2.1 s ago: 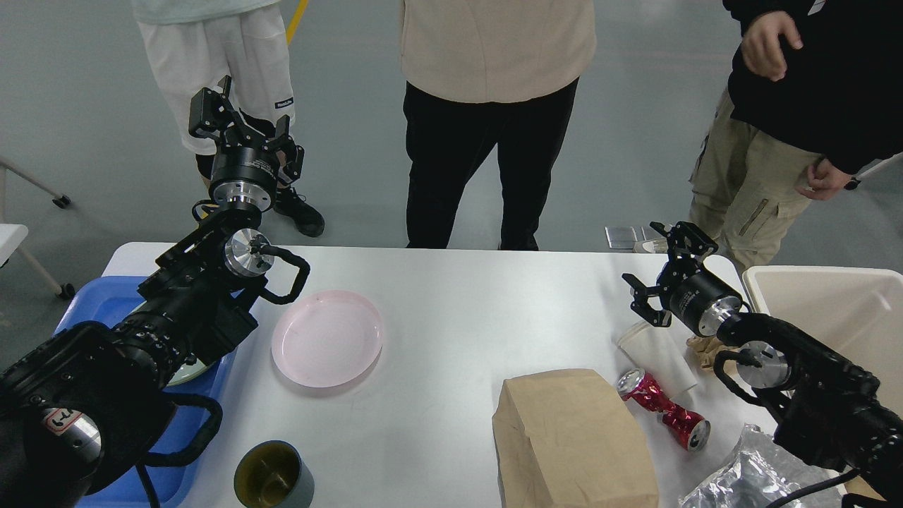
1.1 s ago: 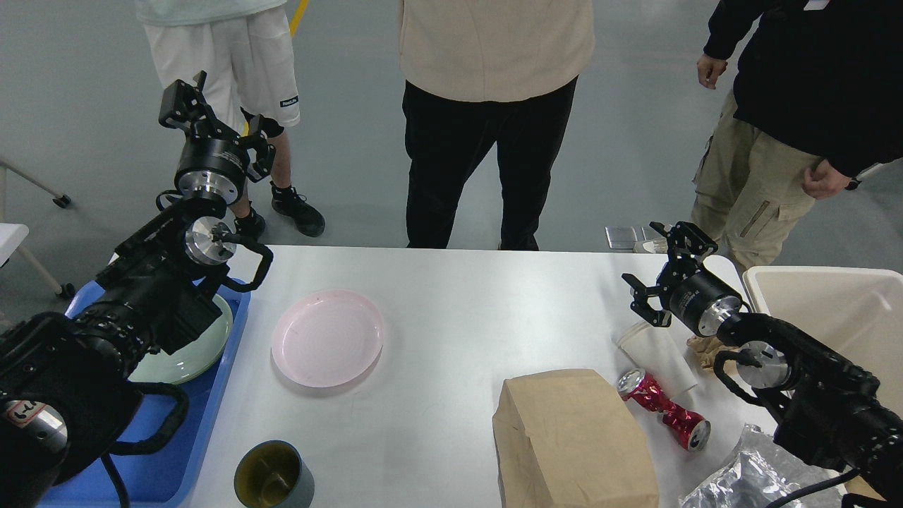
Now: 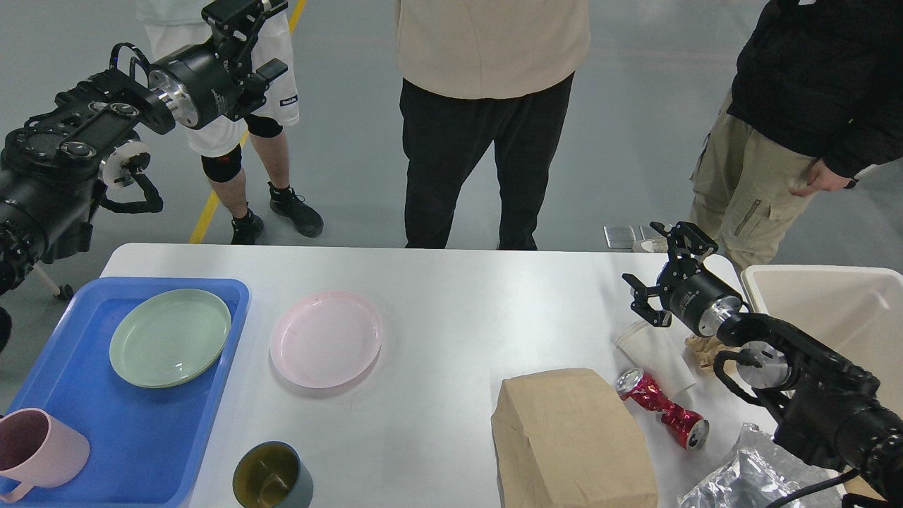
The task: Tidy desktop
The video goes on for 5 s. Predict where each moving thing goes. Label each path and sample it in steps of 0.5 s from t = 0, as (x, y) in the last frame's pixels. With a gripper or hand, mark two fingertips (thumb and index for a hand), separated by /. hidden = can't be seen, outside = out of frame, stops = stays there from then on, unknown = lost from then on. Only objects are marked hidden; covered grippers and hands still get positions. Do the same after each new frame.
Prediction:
human hand on the left: outside outside (738, 18)/(721, 31) (732, 73)/(724, 82) (721, 89)/(701, 102) outside (721, 80)/(710, 92) (730, 87)/(719, 96) outside outside outside
human hand on the right: (807, 178)/(790, 192) (810, 171)/(796, 184) (813, 168)/(807, 185) (812, 171)/(803, 187) (799, 156)/(789, 181) (830, 113)/(811, 131) (831, 189)/(813, 201) (788, 180)/(775, 194) (758, 171)/(753, 184) (730, 154)/(734, 168) (760, 115)/(755, 130)
robot's left gripper: (290, 14)/(284, 69) (347, 164)/(312, 203) (288, 231)/(233, 263) (276, 332)/(201, 341) (270, 447)/(194, 430) (303, 455)/(237, 439) (318, 462)/(255, 450) (329, 478)/(267, 469) (334, 484)/(274, 475) (331, 485)/(292, 479) (301, 488)/(291, 487)

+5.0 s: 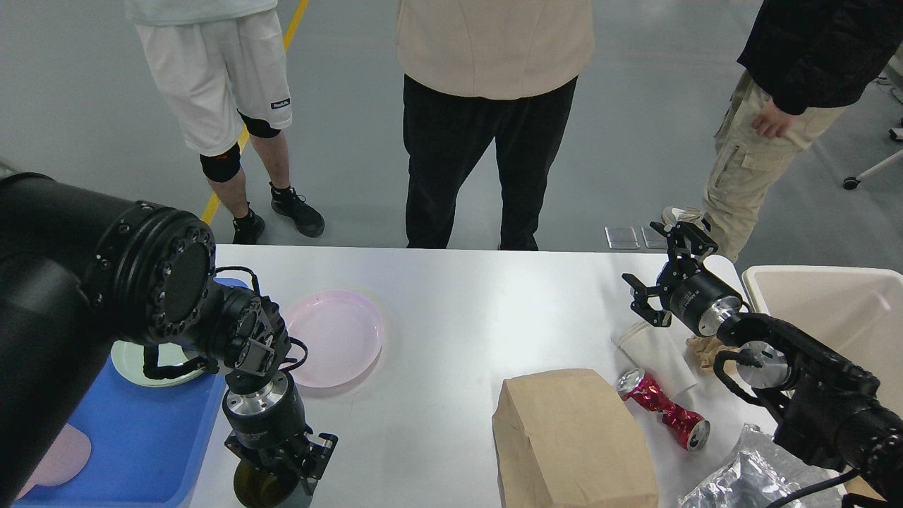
teal mug with olive interior: (274, 478) (258, 488) (244, 484) (214, 439) (150, 396) (137, 438) (128, 464) stops
human hand on the left: outside (701, 44)/(681, 45) outside outside outside outside outside outside outside (714, 60)/(702, 67) (699, 92)/(684, 101)
human hand on the right: (758, 119)/(753, 131) (795, 51)/(787, 109) outside (780, 4)/(758, 17) (868, 174)/(860, 190) (842, 180)/(831, 194) (823, 180)/(812, 195) (792, 183)/(780, 203) (725, 144)/(718, 157) (746, 130)/(739, 143) (830, 138)/(820, 155)
robot's left gripper: (303, 488)/(292, 486) (281, 494)/(281, 494) (268, 487)/(268, 487) (227, 420)/(226, 420) (171, 382)/(170, 382) (154, 435)/(153, 436) (161, 452)/(135, 455) (173, 430)/(113, 437) (238, 296)/(173, 293) (342, 327)/(287, 308) (359, 332)/(313, 311)

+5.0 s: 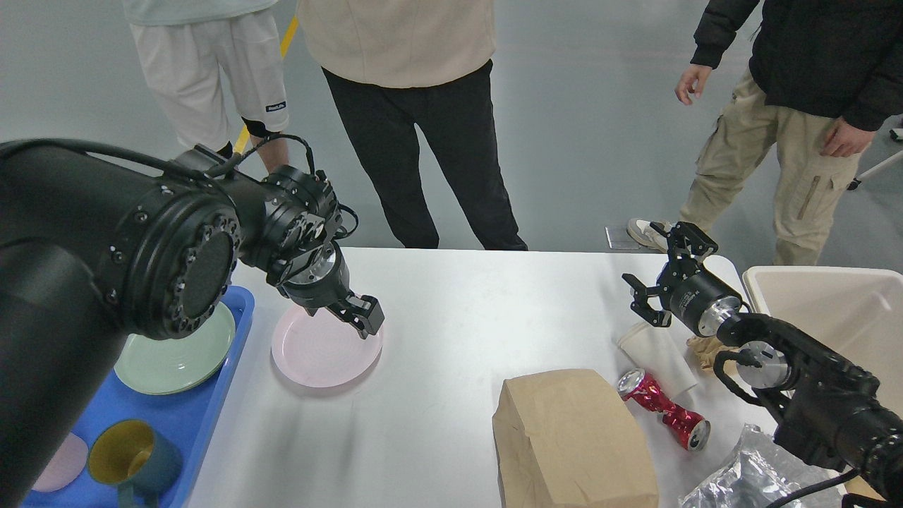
pink plate: (327, 340) (327, 340) (327, 340) (327, 340) (325, 343) (314, 356) (302, 367) (308, 373) (343, 374) (299, 317) (182, 305)
human hand on the left: (700, 93)/(686, 104) outside outside outside outside outside outside outside (655, 3)/(642, 4) (702, 11)/(689, 13) (763, 9)/(752, 10)
human hand on the right: (828, 137)/(818, 154) (847, 158)/(836, 174) (857, 176)/(845, 190) (805, 174)/(795, 189) (728, 175)/(717, 188) (703, 169)/(693, 182) (684, 164)/(677, 179) (700, 174)/(693, 191) (714, 195)/(708, 211) (689, 179)/(689, 192) (725, 164)/(721, 176)
robot's left gripper: (361, 331)/(315, 310) (367, 340)/(323, 321) (392, 339)/(349, 325) (398, 349)/(355, 338) (397, 370)/(355, 360) (378, 372)/(365, 369) (351, 375)/(351, 375) (356, 368)/(356, 368) (411, 353)/(411, 353) (351, 291)/(351, 291) (217, 280)/(216, 280)

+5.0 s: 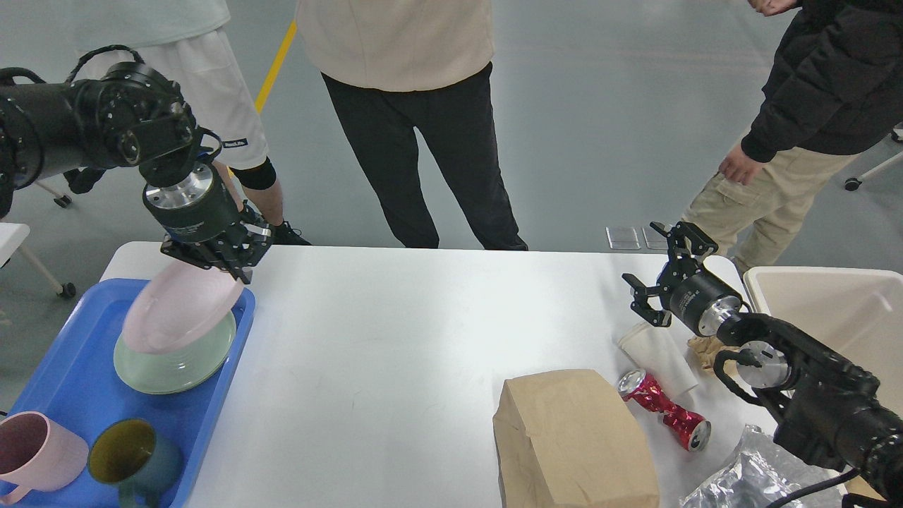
pink plate: (182, 305) (147, 305) (148, 328) (158, 345) (170, 345) stops
human hand on the left: (763, 8)/(752, 10) (713, 70)/(704, 76) (695, 75)/(686, 87) (770, 79)/(761, 85) outside outside (728, 49)/(715, 55) (720, 66)/(708, 72) (696, 87)/(684, 94) (682, 103)/(668, 109) (724, 101)/(712, 106)
human hand on the right: (725, 164)/(721, 176) outside outside outside (749, 79)/(748, 90) (765, 100)/(762, 111) (825, 110)/(816, 127) (817, 158)/(805, 174) (796, 185)/(785, 201) (761, 192)/(750, 206) (741, 206)/(731, 218)
robot's left gripper: (217, 280)/(217, 280) (199, 276)/(198, 276) (199, 303)/(198, 303) (214, 319)/(200, 320) (240, 307)/(183, 312) (322, 232)/(268, 239) (426, 54)/(383, 94) (457, 29)/(429, 86) (472, 20)/(472, 88) (412, 97)/(424, 154) (380, 172)/(396, 222)

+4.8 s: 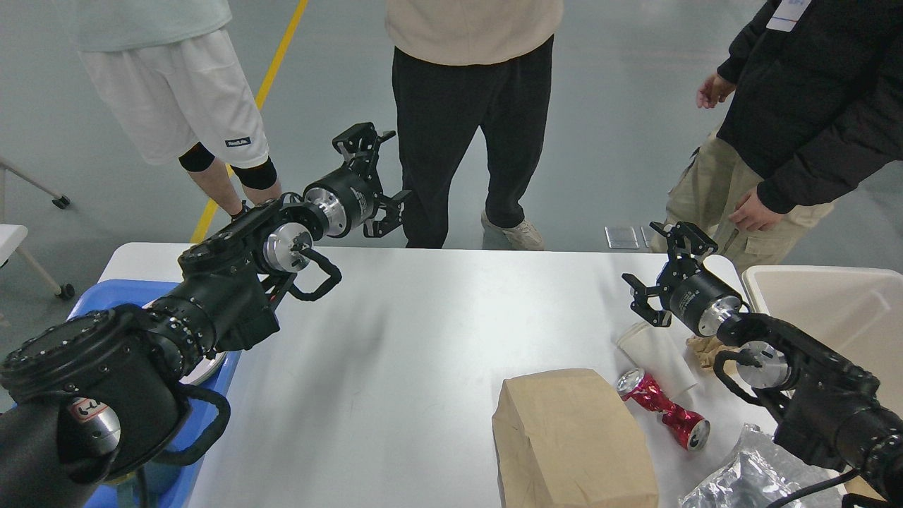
human hand on the left: (713, 103)/(700, 107) (744, 98)/(733, 104) outside outside outside outside outside outside (808, 86)/(800, 95) stops
human hand on the right: (741, 206)/(729, 219) (741, 206)/(733, 218) (734, 182)/(730, 194) (703, 175)/(706, 190) (708, 157)/(714, 173) (759, 140)/(761, 154) (751, 133)/(753, 146) (778, 135)/(776, 148) (798, 146)/(793, 159) (799, 161)/(792, 171) (794, 174)/(786, 184)
robot's left gripper: (389, 147)/(404, 199) (360, 196)/(380, 243) (329, 180)/(364, 221) (267, 157)/(317, 185) (258, 157)/(310, 184) stops
robot's right gripper: (649, 222)/(624, 268) (649, 222)/(624, 268) (649, 222)/(624, 268) (649, 222)/(624, 268) (649, 222)/(624, 268) (649, 222)/(624, 268) (649, 219)/(624, 266) (694, 213)/(663, 258) (695, 223)/(664, 268) stops

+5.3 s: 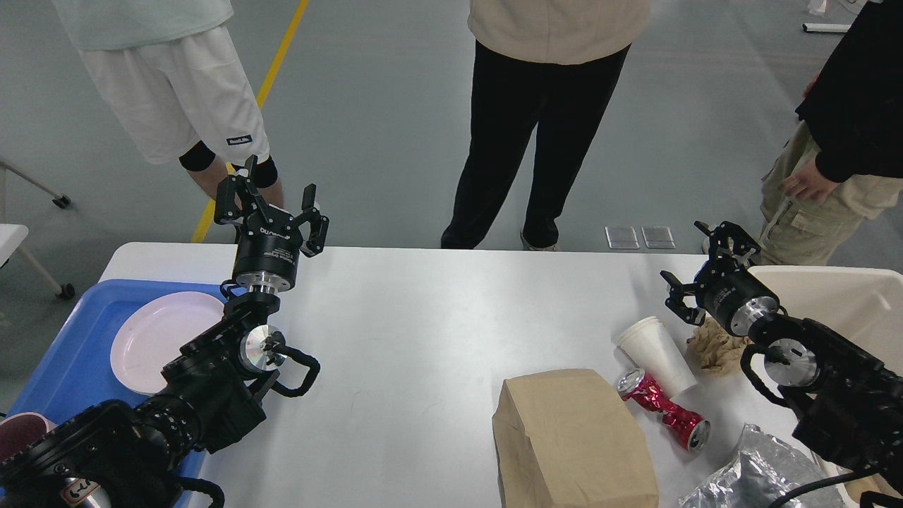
crumpled brown paper ball: (721, 346) (721, 346) (721, 346) (721, 346) (721, 346) (721, 346) (721, 346) (721, 346) (721, 349) (721, 366) (720, 337)
human hand on the left: (813, 90)/(806, 97) (793, 93)/(782, 100) (785, 93)/(773, 98) (784, 91)/(772, 97) (789, 78)/(777, 83) outside (786, 110)/(769, 116) outside outside outside outside
human hand on the right: (790, 181)/(783, 192) (801, 179)/(792, 190) (818, 190)/(805, 200) (819, 189)/(804, 201) (817, 190)/(801, 202) outside outside (786, 185)/(786, 198) (793, 122)/(797, 136) (795, 102)/(798, 115) (775, 89)/(777, 99)
robot's right gripper: (693, 221)/(662, 266) (766, 211)/(746, 262) (801, 144)/(826, 192) (792, 111)/(849, 141) (693, 144)/(763, 142) (635, 276)/(691, 256) (693, 319)/(752, 307) (697, 341)/(754, 338) (694, 346)/(745, 348) (724, 359)/(724, 359) (727, 310)/(727, 310)

